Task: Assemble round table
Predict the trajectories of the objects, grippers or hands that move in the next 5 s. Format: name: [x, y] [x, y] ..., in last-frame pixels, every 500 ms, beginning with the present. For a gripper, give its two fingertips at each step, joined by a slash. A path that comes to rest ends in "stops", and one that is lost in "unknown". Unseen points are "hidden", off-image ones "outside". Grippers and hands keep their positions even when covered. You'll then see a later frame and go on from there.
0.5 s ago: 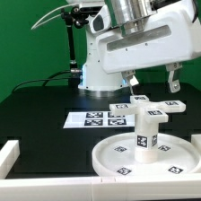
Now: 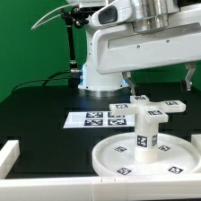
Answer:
white cross-shaped table base: [147, 108] [147, 108] [147, 108] [147, 108] [147, 108] [147, 108] [147, 108] [145, 108] [145, 108] stops
gripper: [142, 95]/[182, 90] [138, 97]/[177, 90] [138, 102]/[167, 93] [141, 103]/[155, 95] [138, 106]/[152, 98] [139, 107]/[157, 98] [137, 113]/[155, 103] [138, 113]/[151, 106] [137, 113]/[152, 106] [132, 112]/[155, 107] [130, 110]/[155, 108]

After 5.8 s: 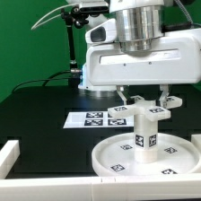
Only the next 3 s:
gripper: [134, 109]/[158, 109] [138, 108]/[156, 110] [143, 107]/[152, 112] [146, 107]/[149, 112] [152, 107]/[142, 113] [155, 107]/[140, 112] [159, 94]/[140, 100]

